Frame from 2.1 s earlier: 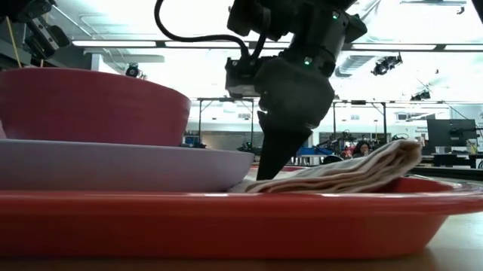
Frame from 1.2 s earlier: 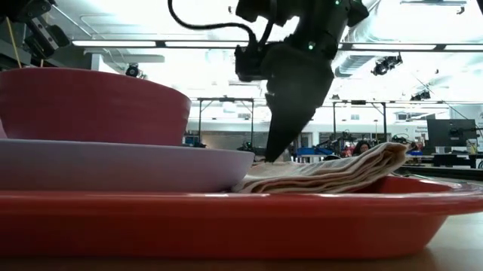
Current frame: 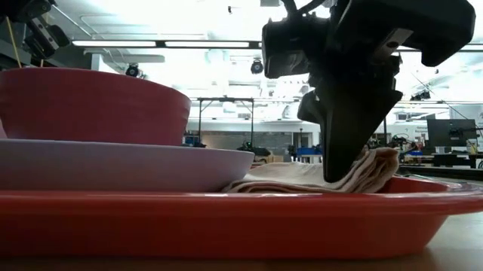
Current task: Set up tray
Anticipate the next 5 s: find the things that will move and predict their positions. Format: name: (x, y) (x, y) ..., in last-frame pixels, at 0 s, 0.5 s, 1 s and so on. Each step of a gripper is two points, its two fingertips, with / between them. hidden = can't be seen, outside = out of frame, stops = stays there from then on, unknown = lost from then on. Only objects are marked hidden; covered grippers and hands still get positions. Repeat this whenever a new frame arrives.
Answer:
folded beige cloth napkin: (314, 175) (311, 177) (305, 180) (307, 179) stops
robot's right gripper: (332, 179)/(332, 179) (331, 197)/(331, 197) (321, 198)/(320, 199) (324, 183)/(324, 183) (310, 122)/(310, 122) (347, 96)/(347, 96) (362, 77)/(362, 77) (364, 63)/(364, 63) (352, 67)/(352, 67) (350, 75)/(350, 75) (346, 74)/(348, 75)

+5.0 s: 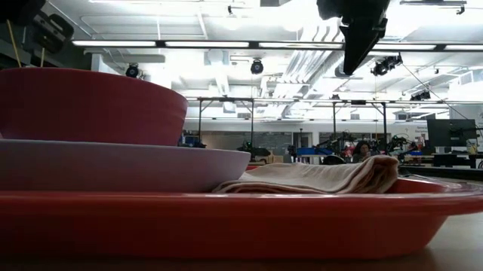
robot's right gripper: (346, 74)/(348, 75) (351, 112)/(354, 112) (329, 116)/(335, 121) (320, 134)/(331, 141) (322, 164)/(334, 167) (324, 179)/(336, 181) (321, 181)/(332, 181) (328, 189)/(338, 189) (332, 190)/(339, 189) (333, 186)/(336, 186) (336, 178)/(338, 179)

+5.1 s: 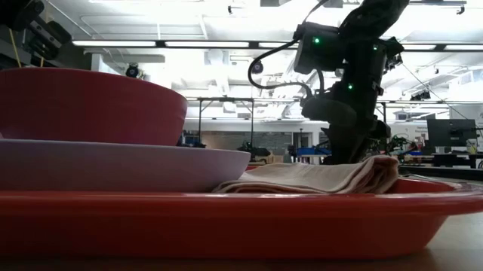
metal fork: hidden hidden hidden hidden hidden hidden hidden (402, 176) (400, 166) (377, 120) (360, 100)
robot's left gripper: outside outside outside outside outside outside outside outside outside (12, 0)/outside outside
robot's right gripper: (336, 178)/(338, 179) (335, 178)/(338, 178) (337, 182)/(345, 182) (338, 187)/(345, 186) (345, 187)/(347, 186) (348, 187)/(348, 187) (351, 186)/(351, 186) (363, 178)/(363, 178) (359, 169)/(360, 169) (339, 129)/(339, 129) (338, 111)/(338, 112)

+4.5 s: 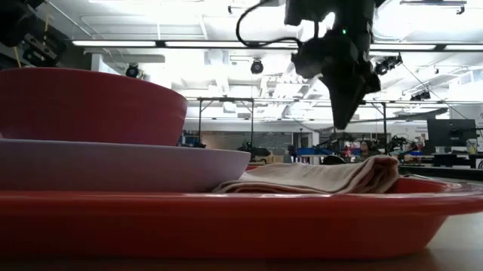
metal fork: (377, 120) (360, 100) (343, 79) (328, 84) (313, 107) (299, 130) (293, 170) (293, 172) (291, 179) stops
robot's left gripper: (12, 0)/outside outside outside outside outside outside outside outside outside outside outside
robot's right gripper: (339, 129)/(339, 129) (338, 111)/(338, 112) (302, 94)/(302, 94) (279, 81)/(280, 82) (259, 107)/(260, 108) (265, 140)/(267, 140) (276, 159)/(278, 160) (278, 161)/(280, 162) (278, 164)/(282, 166) (270, 158)/(281, 163) (271, 123)/(281, 129)

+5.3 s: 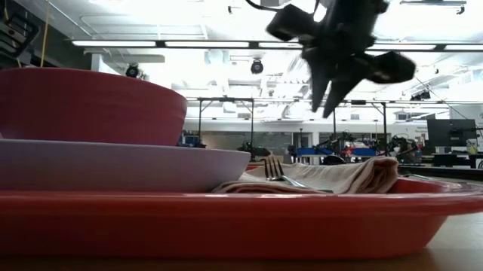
robot's left gripper: outside outside (23, 15)/(15, 9) (28, 10)/(21, 4) (29, 6)/outside (29, 5)/outside (29, 6)/outside (31, 9)/(24, 2) (30, 12)/(23, 6) stops
robot's right gripper: (312, 113)/(319, 115) (368, 102)/(372, 103) (408, 93)/(413, 92) (419, 100)/(427, 97) (415, 117)/(428, 114) (408, 151)/(422, 148) (401, 159)/(414, 157) (396, 159)/(409, 157) (395, 160)/(408, 159) (405, 174)/(417, 171) (408, 190)/(422, 187)

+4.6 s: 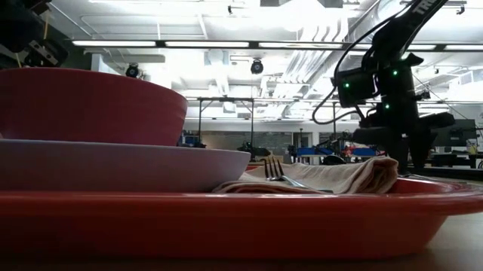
metal spoon: (420, 178) (420, 178) (420, 178) (423, 178) (427, 175) (419, 156) (386, 113) (348, 89) (309, 77) (283, 71) (272, 79)
robot's left gripper: (30, 13)/(23, 7) (27, 13)/(20, 6) (27, 14)/(20, 8) (27, 14)/(20, 8) (27, 14)/(20, 8) (27, 14)/(20, 8) (27, 14)/(20, 8) (20, 8)/(12, 2) stops
robot's right gripper: (406, 176)/(419, 172) (410, 189)/(424, 187) (409, 186)/(418, 185) (414, 185)/(415, 185) (415, 181)/(415, 181) (413, 169)/(413, 169) (366, 119)/(366, 119) (334, 96)/(334, 96) (287, 85)/(287, 85) (254, 84)/(254, 84) (249, 87)/(249, 88)

